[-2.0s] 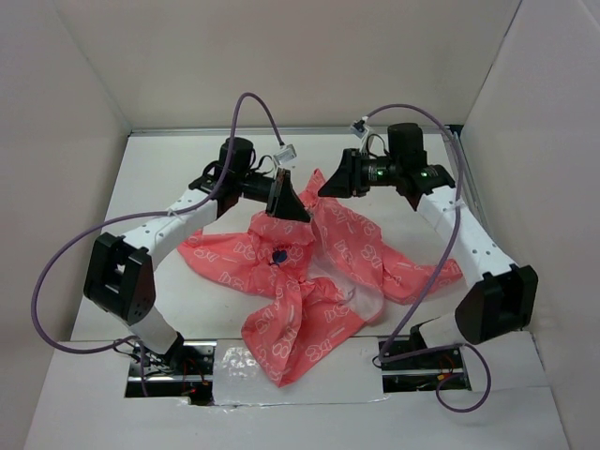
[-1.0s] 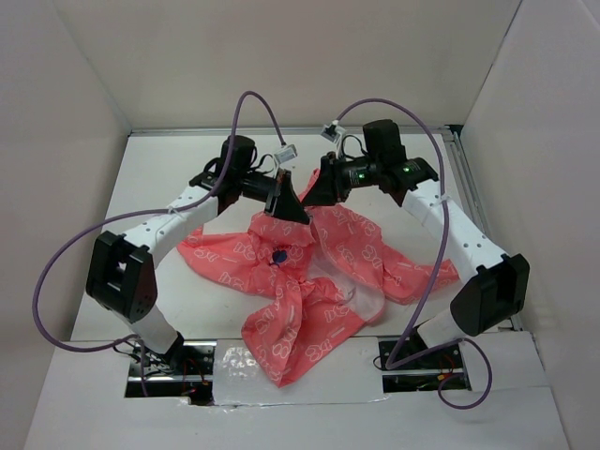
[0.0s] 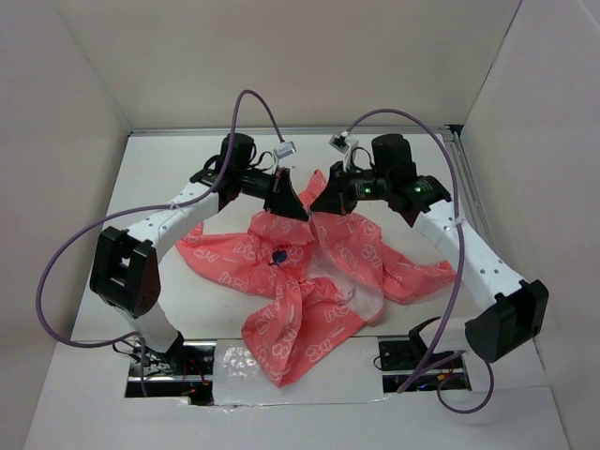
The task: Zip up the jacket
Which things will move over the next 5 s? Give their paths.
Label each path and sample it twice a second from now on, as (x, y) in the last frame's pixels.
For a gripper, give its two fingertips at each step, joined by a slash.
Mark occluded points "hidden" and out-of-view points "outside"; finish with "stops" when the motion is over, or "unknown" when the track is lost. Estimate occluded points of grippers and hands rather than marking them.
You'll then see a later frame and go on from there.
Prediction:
robot's left gripper: (308, 217)/(308, 217) (307, 217)/(307, 217) (302, 212)/(302, 212) (300, 214)/(300, 214) (289, 200)/(297, 196) (310, 209)/(318, 209) (310, 230)/(324, 232) (314, 236)/(317, 237) (310, 235)/(318, 237) (315, 244)/(316, 244) (311, 217)/(311, 217)
robot's right gripper: (311, 207)/(311, 207) (310, 213)/(310, 213) (305, 216)/(305, 216) (306, 222)/(306, 222) (311, 255)/(311, 255) (315, 249)/(315, 249) (315, 245)/(315, 245) (313, 239)/(313, 239) stops

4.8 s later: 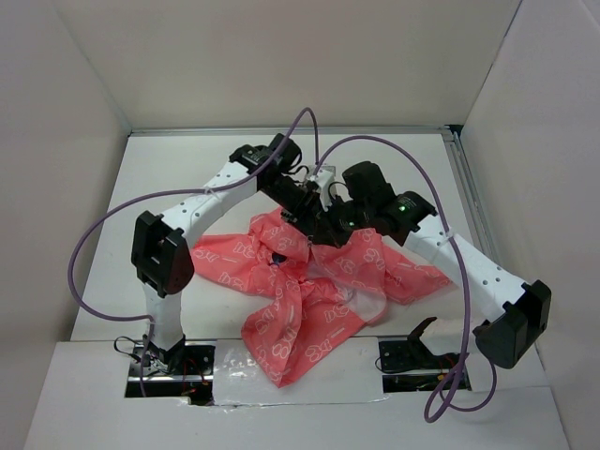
pink hooded jacket: (308, 276) (300, 272) (290, 259) (286, 253) (287, 253) (287, 253) (287, 253) (287, 252) (283, 244) (280, 232) (281, 240)
robot's left gripper: (318, 239)/(318, 239) (296, 176)/(296, 176) (276, 150)/(276, 150) (293, 167)/(293, 167) (295, 170)/(295, 170) (294, 170)/(294, 170) (293, 169)/(293, 169) (294, 167)/(294, 167) (276, 140)/(276, 140) (235, 99)/(235, 99) (230, 105)/(241, 102)
robot's right gripper: (313, 240)/(313, 240) (317, 241)/(317, 241) (311, 232)/(316, 228) (285, 200)/(298, 192) (279, 198)/(291, 188) (284, 197)/(289, 192) (291, 198)/(291, 198) (293, 195)/(293, 195) (298, 220)/(298, 220) (320, 264)/(320, 264) (319, 255)/(339, 251)

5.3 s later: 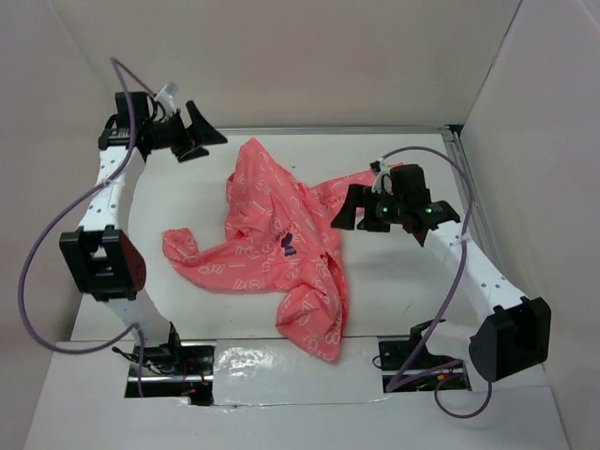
pink hooded jacket: (281, 246) (281, 246) (281, 247) (288, 237) (296, 231) (301, 234) (301, 234) (301, 234) (302, 234) (300, 233) (293, 232)
robot's left gripper: (210, 153)/(227, 141) (220, 271)/(240, 251) (227, 292)/(248, 271) (237, 269)/(237, 269) (229, 258)/(229, 258) (225, 248)/(246, 230) (226, 202)/(247, 192) (246, 208)/(261, 203) (235, 212)/(253, 205) (252, 206)/(252, 206) (208, 213)/(217, 206)
robot's right gripper: (332, 224)/(356, 226) (339, 203)/(363, 216) (331, 229)/(355, 241) (343, 203)/(349, 208) (411, 197)/(411, 197) (400, 185)/(417, 196) (338, 240)/(359, 247) (327, 245)/(347, 253) (329, 244)/(347, 253) (344, 248)/(344, 248) (340, 242)/(349, 247)

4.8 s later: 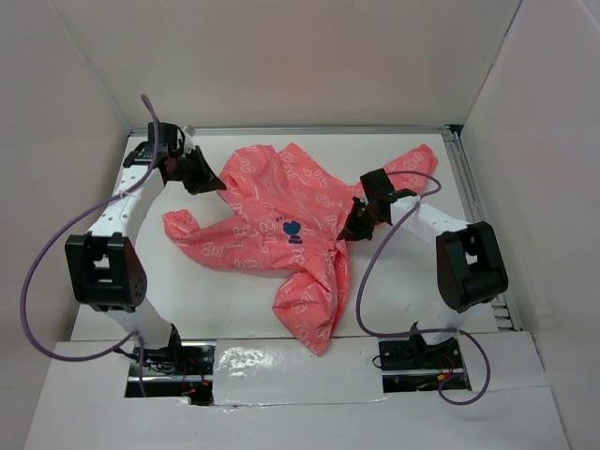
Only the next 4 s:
robot's left gripper: (223, 187)/(223, 187) (186, 218)/(207, 198) (221, 176)/(240, 164) (237, 196)/(237, 196) (196, 193)/(196, 193) (197, 187)/(216, 172) (221, 205)/(230, 200) (213, 199)/(213, 199) (180, 183)/(203, 168)
robot's right gripper: (341, 239)/(341, 239) (339, 230)/(361, 240) (348, 192)/(372, 204) (357, 197)/(365, 202) (390, 197)/(390, 197) (377, 163)/(397, 178) (381, 156)/(404, 173) (389, 159)/(413, 177) (412, 158)/(438, 178)

